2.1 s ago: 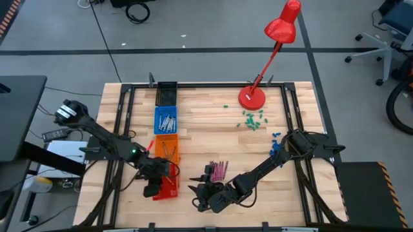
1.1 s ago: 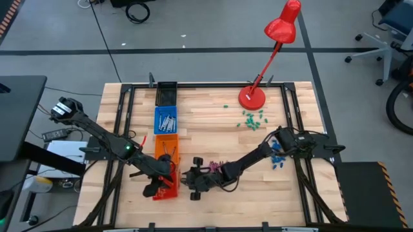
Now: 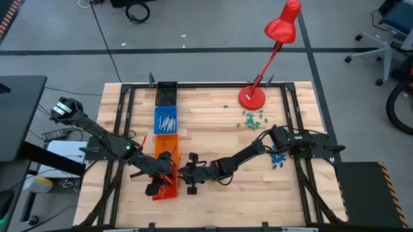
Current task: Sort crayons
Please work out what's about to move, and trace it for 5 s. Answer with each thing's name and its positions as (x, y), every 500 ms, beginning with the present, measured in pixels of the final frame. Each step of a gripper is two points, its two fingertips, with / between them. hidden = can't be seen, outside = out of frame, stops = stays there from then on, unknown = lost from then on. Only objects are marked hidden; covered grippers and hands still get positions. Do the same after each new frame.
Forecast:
orange crayon: (179, 182) (179, 182) (180, 182) (184, 185) (194, 188) (197, 189) hidden hidden hidden (199, 182) (199, 183)
robot's right gripper: (177, 176)/(178, 171) (176, 176)/(176, 170) (178, 175)/(179, 169) (191, 175)/(191, 169) (198, 191)/(197, 185) (205, 192)/(205, 186) (202, 188)/(203, 182) (199, 186)/(203, 182) (198, 193)/(202, 189) (196, 192)/(200, 188) (202, 190)/(205, 186)

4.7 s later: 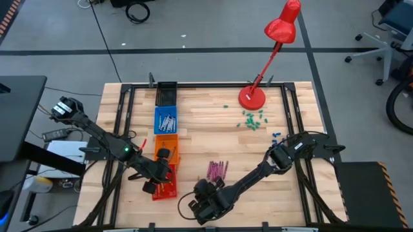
orange crayon: (199, 182) (198, 184) (197, 184) (197, 186) (198, 186) (192, 182) (183, 182) (177, 184) (174, 186) (169, 183) (160, 180)
robot's left gripper: (173, 173)/(170, 180) (172, 172)/(169, 180) (171, 172)/(169, 180) (170, 178)/(167, 185) (171, 181)/(168, 189) (174, 183)/(171, 190) (179, 183)/(176, 191) (180, 186)/(176, 194) (179, 187)/(177, 192) (175, 185)/(174, 188) (163, 181)/(162, 184)
robot's right gripper: (197, 191)/(201, 187) (202, 190)/(205, 185) (204, 194)/(206, 191) (205, 193)/(206, 192) (203, 189)/(203, 189) (196, 180)/(196, 180) (182, 188)/(183, 187) (181, 189)/(181, 188) (181, 189)/(181, 188) (177, 195)/(180, 190) (180, 194)/(183, 187)

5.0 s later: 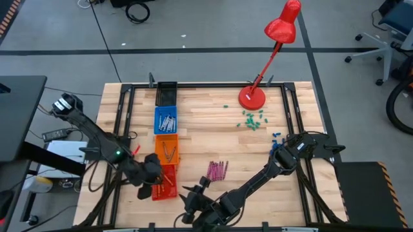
robot's left gripper: (163, 181)/(162, 184) (162, 184)/(162, 187) (166, 189)/(166, 191) (169, 189)/(169, 191) (170, 187)/(170, 190) (170, 187)/(169, 190) (169, 185)/(168, 191) (171, 184)/(169, 191) (169, 183)/(166, 191) stops
robot's right gripper: (180, 194)/(183, 187) (178, 195)/(181, 188) (177, 196)/(179, 189) (177, 197)/(179, 190) (177, 197)/(179, 190) (176, 197)/(179, 190) (176, 197)/(179, 190) (176, 197)/(179, 190) (180, 191)/(183, 184) (180, 174)/(183, 168) (177, 166)/(180, 160)

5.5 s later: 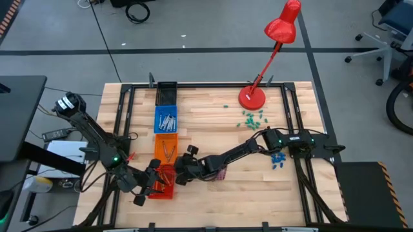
robot's right gripper: (176, 163)/(178, 158) (178, 164)/(179, 158) (188, 175)/(190, 169) (194, 182)/(198, 178) (197, 179)/(201, 175) (187, 186)/(191, 182) (197, 175)/(201, 172) (199, 173)/(203, 170) (201, 174)/(204, 170) (198, 174)/(199, 168) (195, 176)/(196, 171)

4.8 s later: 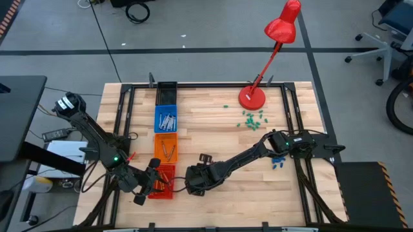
robot's left gripper: (167, 184)/(164, 192) (167, 184)/(164, 192) (167, 184)/(164, 192) (168, 181)/(166, 189) (169, 179)/(167, 186) (170, 177)/(169, 185) (174, 177)/(172, 185) (174, 179)/(172, 186) (174, 181)/(174, 183) (171, 184)/(171, 187) (158, 187)/(157, 189)
robot's right gripper: (195, 175)/(196, 170) (196, 178)/(197, 173) (197, 176)/(198, 175) (197, 174)/(198, 173) (194, 174)/(194, 173) (183, 181)/(183, 180) (177, 184)/(177, 183) (177, 183)/(177, 182) (176, 183)/(176, 182) (175, 189)/(177, 182) (177, 192)/(179, 185)

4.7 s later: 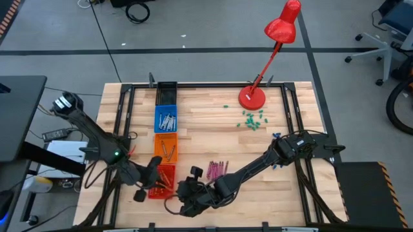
robot's left gripper: (166, 186)/(165, 188) (158, 182)/(158, 184) (160, 179)/(160, 181) (161, 184)/(161, 186) (162, 184)/(161, 187) (167, 183)/(165, 189) (172, 184)/(170, 190) stops
robot's right gripper: (176, 191)/(178, 184) (178, 193)/(180, 186) (179, 193)/(181, 186) (179, 193)/(181, 186) (179, 193)/(181, 186) (184, 186)/(186, 180) (212, 175)/(217, 171) (223, 170)/(228, 167) (229, 168)/(232, 166) (241, 165)/(245, 164) (227, 171)/(231, 169)

